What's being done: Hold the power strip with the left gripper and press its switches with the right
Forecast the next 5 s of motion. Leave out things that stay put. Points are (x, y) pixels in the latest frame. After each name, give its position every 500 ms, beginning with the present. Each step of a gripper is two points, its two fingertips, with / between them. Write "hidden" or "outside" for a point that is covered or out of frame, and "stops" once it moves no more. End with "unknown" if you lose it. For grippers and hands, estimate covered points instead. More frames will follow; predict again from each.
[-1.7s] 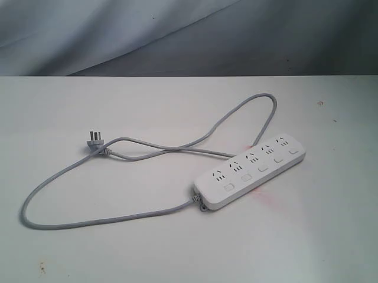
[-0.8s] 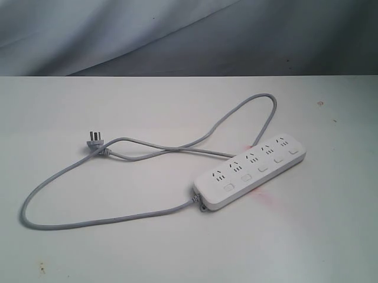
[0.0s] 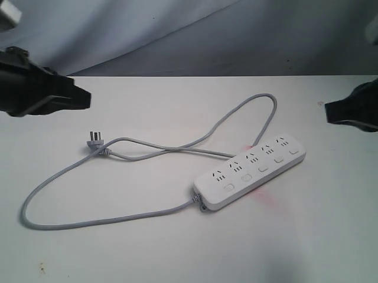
robot's left gripper: (93, 103)/(93, 103) (199, 149)/(199, 149) (214, 165)/(214, 165) (212, 181)/(212, 181) (223, 192)/(223, 192) stops
robot's right gripper: (337, 115)/(337, 115) (292, 144)/(292, 144) (278, 147)/(278, 147) (275, 156)/(275, 156) (277, 159)/(277, 159) (277, 161)/(277, 161) (295, 143)/(295, 143) (294, 147)/(294, 147) (294, 155)/(294, 155) (292, 160)/(292, 160) (292, 160)/(292, 160)

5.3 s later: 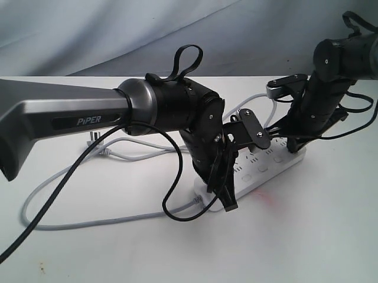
robot's left gripper: (223, 193)/(223, 193) (223, 193)/(223, 193) (223, 193)/(223, 193) (223, 193)/(223, 193) (223, 193)/(223, 193) (222, 194)/(222, 194) (223, 193)/(223, 193) (223, 193)/(223, 193) (222, 192)/(222, 192) (213, 193)/(213, 193) (212, 191)/(212, 191)
robot's right gripper: (292, 150)/(292, 150) (293, 135)/(293, 135) (286, 148)/(286, 148) (281, 156)/(281, 156) (280, 158)/(280, 158) (278, 163)/(278, 163) (279, 168)/(279, 168) (281, 167)/(281, 167) (292, 150)/(292, 150) (292, 147)/(292, 147) (280, 156)/(280, 156)

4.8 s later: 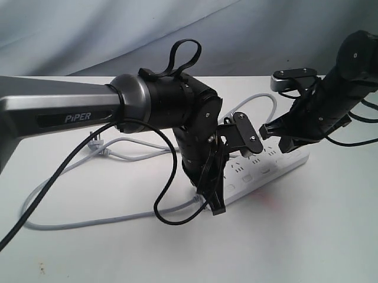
robot's left gripper: (212, 191)/(212, 191) (203, 186)/(203, 186) (173, 150)/(173, 150) (153, 136)/(153, 136) (154, 136)/(154, 136) (154, 135)/(154, 135) (154, 135)/(154, 135) (155, 135)/(155, 135) (155, 135)/(155, 135) (155, 135)/(155, 135) (156, 101)/(156, 101)
robot's right gripper: (284, 149)/(284, 149) (270, 164)/(270, 164) (264, 166)/(264, 166) (272, 165)/(272, 165) (267, 165)/(267, 165) (267, 173)/(267, 173) (264, 171)/(264, 171) (258, 178)/(258, 178) (259, 173)/(259, 173) (267, 112)/(267, 112) (282, 104)/(282, 104)

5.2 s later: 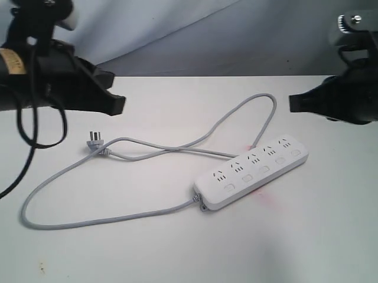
robot's left gripper: (122, 85)/(122, 85) (23, 61)/(23, 61) outside outside outside outside outside outside outside outside outside
robot's right gripper: (306, 102)/(306, 102) (370, 87)/(370, 87) outside outside stops

